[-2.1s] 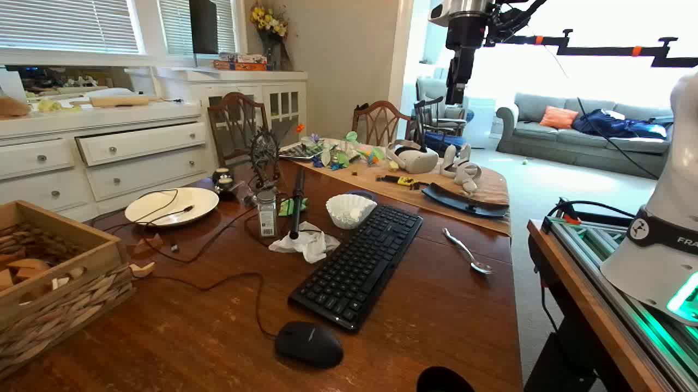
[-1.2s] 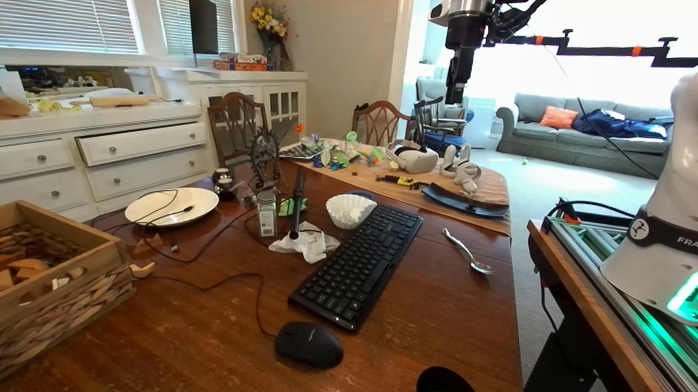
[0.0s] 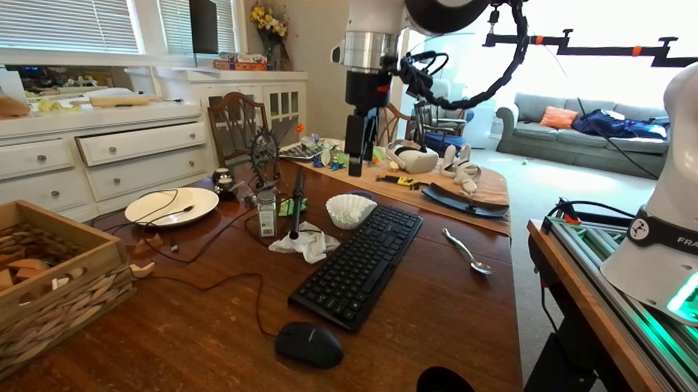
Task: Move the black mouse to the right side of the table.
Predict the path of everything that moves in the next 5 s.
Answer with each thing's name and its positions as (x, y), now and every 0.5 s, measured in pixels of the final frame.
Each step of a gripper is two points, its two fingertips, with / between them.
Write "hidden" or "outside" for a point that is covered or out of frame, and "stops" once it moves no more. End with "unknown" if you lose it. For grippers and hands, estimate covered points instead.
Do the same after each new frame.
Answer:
gripper: (366, 160)/(356, 175) (361, 175)/(352, 193) (332, 189)/(322, 209) (310, 238)/(301, 269) (314, 280)/(306, 321) (319, 295)/(308, 337) (303, 295)/(284, 333) (298, 301)/(277, 341) (299, 314)/(278, 355) (308, 317)/(288, 359) (313, 318)/(293, 360)

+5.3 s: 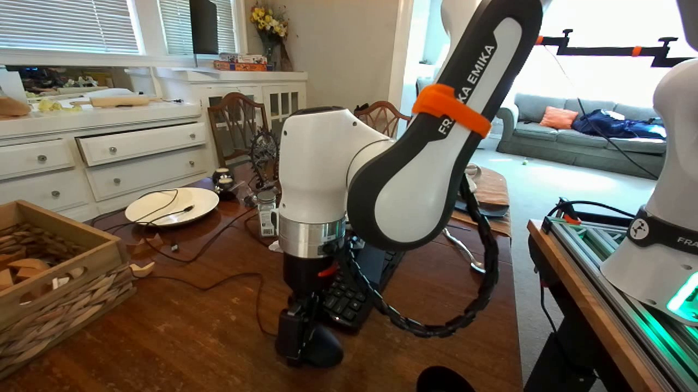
black wired mouse: (309, 344) (309, 344) (309, 344) (307, 343) (305, 338) (333, 288) (364, 239) (401, 192) (434, 153) (443, 147) (440, 153)
gripper: (316, 320)/(297, 363) (315, 321)/(295, 366) (318, 321)/(299, 366) (309, 326)/(297, 358) (300, 328)/(287, 361) (308, 305)/(295, 340) (364, 223)/(356, 243) (408, 173)/(400, 183) (434, 152)/(426, 157) (442, 146)/(441, 149) (437, 154)/(437, 157)

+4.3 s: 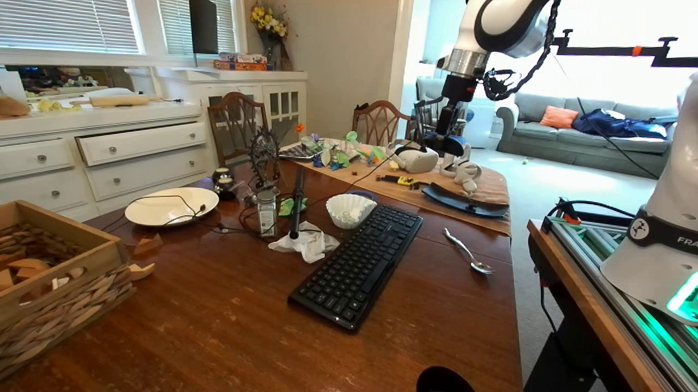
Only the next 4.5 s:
black wired mouse: (444, 145) (441, 151) (437, 156) (432, 165) (423, 181) (418, 192) (413, 200) (410, 206) stops
gripper: (441, 145)/(438, 149) (438, 153)/(438, 157) (436, 154)/(436, 157) (432, 165)/(427, 170) (424, 180)/(417, 185) (419, 191)/(411, 195) (415, 198)/(406, 203) (413, 203)/(404, 208) (415, 191)/(404, 199) (447, 170)/(441, 174)

